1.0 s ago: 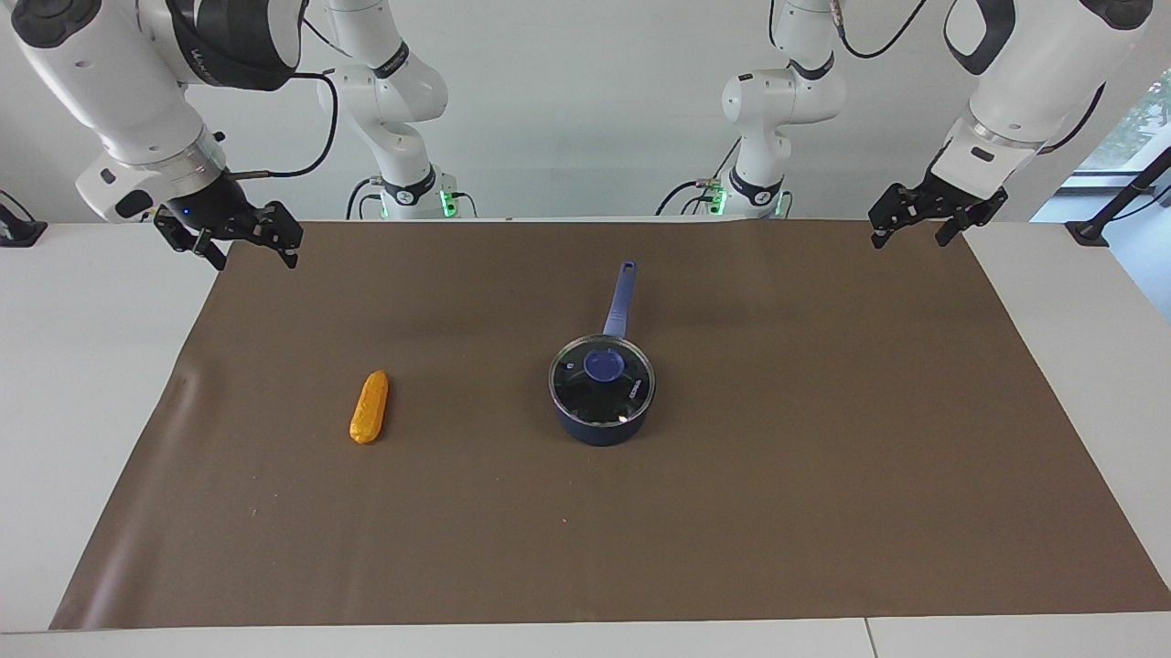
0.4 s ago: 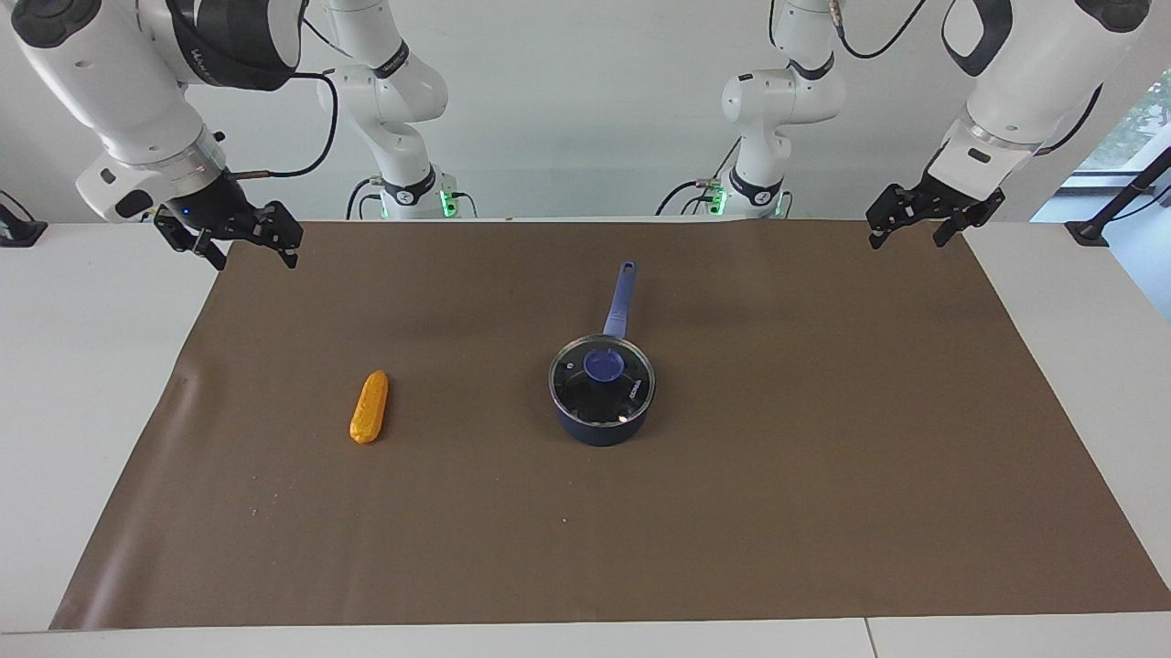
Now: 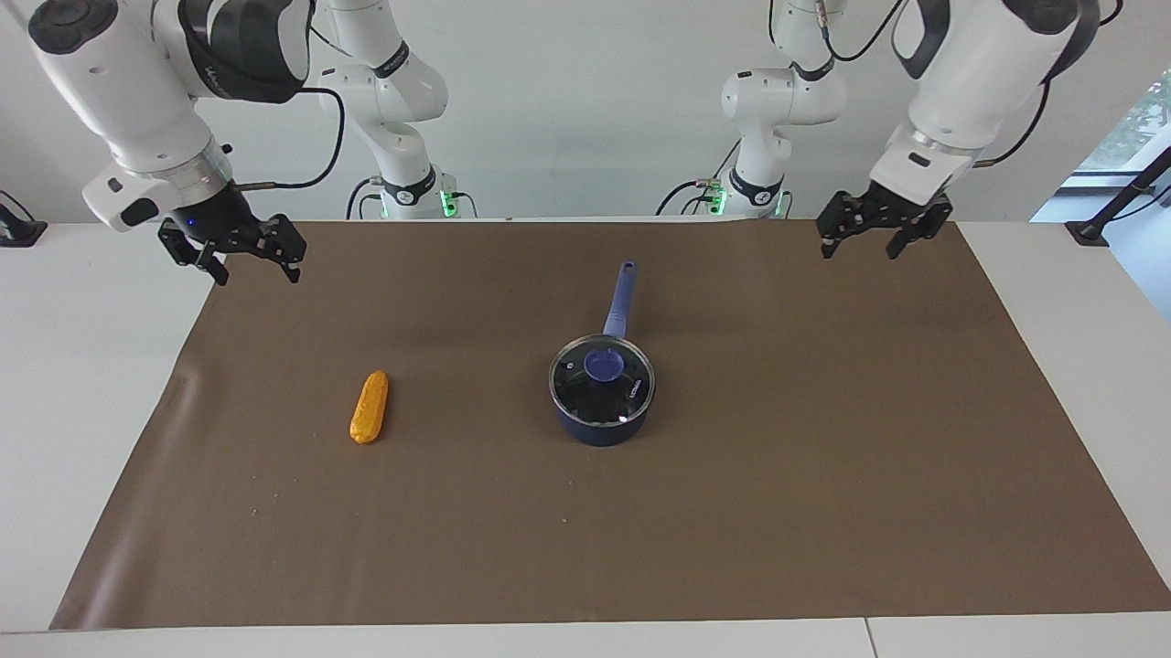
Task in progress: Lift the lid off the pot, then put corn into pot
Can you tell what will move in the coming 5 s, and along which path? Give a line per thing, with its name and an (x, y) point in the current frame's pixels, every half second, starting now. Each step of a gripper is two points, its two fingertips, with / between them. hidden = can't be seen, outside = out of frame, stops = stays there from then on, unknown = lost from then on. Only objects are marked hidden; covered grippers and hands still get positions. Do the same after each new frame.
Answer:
yellow corn cob: (370, 406) (370, 406) (370, 406) (371, 407) (372, 403) (385, 397) (394, 396) (390, 399) (402, 400) (505, 373) (577, 378)
glass lid with blue knob: (602, 378) (602, 378) (602, 378) (602, 378) (602, 378) (602, 378) (602, 378) (598, 376) (622, 355) (798, 351) (887, 367)
robot's left gripper: (829, 254)/(889, 254) (634, 340)/(692, 341) (589, 368)/(645, 370) (583, 372)/(639, 376) (578, 371)/(633, 375) (578, 371)/(626, 375) (583, 372)/(621, 375) (582, 371)/(621, 374) (594, 341)/(635, 344) (800, 341)/(840, 336) (911, 366)/(945, 361)
robot's right gripper: (227, 281)/(293, 279) (292, 377)/(349, 374) (341, 407)/(392, 405) (353, 406)/(391, 404) (363, 405)/(385, 403) (373, 388)/(397, 385) (382, 389)/(406, 386) (381, 390)/(405, 389) (390, 390)/(413, 390) (490, 363)/(514, 364) (583, 373)/(606, 376)

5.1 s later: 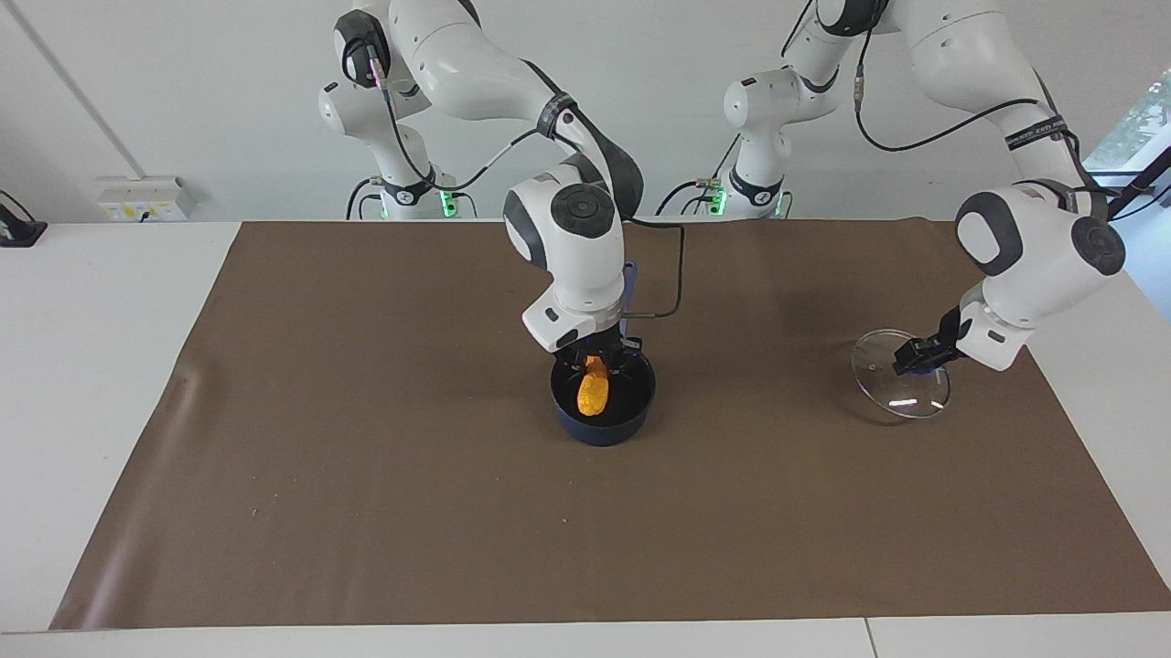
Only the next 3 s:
robot's left gripper: (901, 371)/(932, 366) (881, 374)/(911, 369) (875, 373)/(916, 367) (900, 344)/(952, 340) (900, 288)/(958, 287) (895, 261)/(952, 259) (886, 251)/(946, 252)
robot's right gripper: (585, 377)/(608, 380) (592, 383)/(614, 385) (585, 382)/(613, 385) (538, 358)/(595, 366) (307, 301)/(374, 305) (234, 250)/(303, 249) (234, 251)/(298, 249)

